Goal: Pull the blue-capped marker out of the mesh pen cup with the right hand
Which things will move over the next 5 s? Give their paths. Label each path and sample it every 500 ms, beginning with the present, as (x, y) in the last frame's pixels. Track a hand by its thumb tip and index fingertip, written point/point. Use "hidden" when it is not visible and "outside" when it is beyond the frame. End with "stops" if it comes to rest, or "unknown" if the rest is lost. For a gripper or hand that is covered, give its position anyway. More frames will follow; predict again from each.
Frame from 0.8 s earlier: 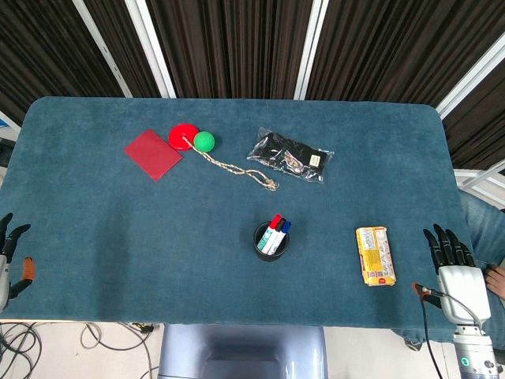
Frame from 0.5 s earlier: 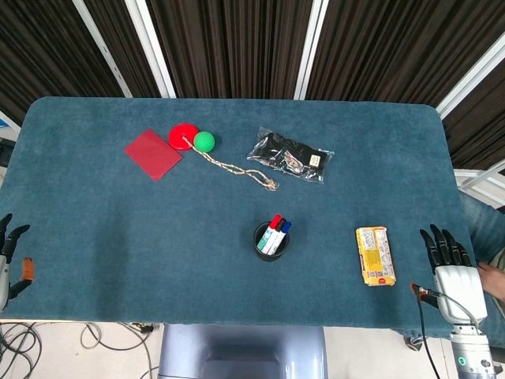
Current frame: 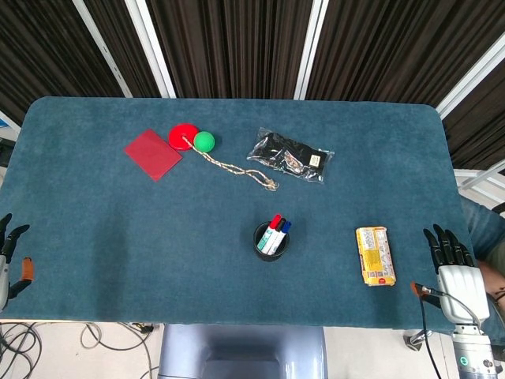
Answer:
right robot hand: (413, 283)/(425, 229) (385, 268)/(397, 215) (350, 251)/(360, 201) (323, 241)/(326, 211) (299, 233)/(297, 219) (291, 233)/(288, 222) (285, 234)/(283, 223) (282, 231)/(280, 226) stops

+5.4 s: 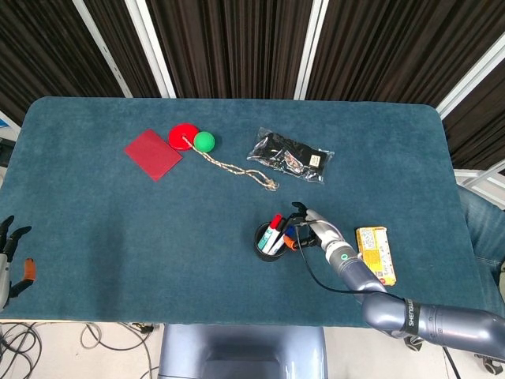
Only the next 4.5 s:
blue-capped marker: (282, 241) (282, 241) (288, 231) (306, 211) (339, 213) (322, 238) (317, 238) (303, 224) (295, 222) (295, 222)
right robot hand: (285, 236)/(282, 230) (285, 236)/(282, 230) (290, 225)/(288, 219) (307, 205)/(305, 200) (339, 208)/(337, 203) (320, 234)/(318, 227) (311, 244)/(313, 220) (325, 229)/(336, 176) (373, 238)/(384, 178) (416, 284)/(425, 228)

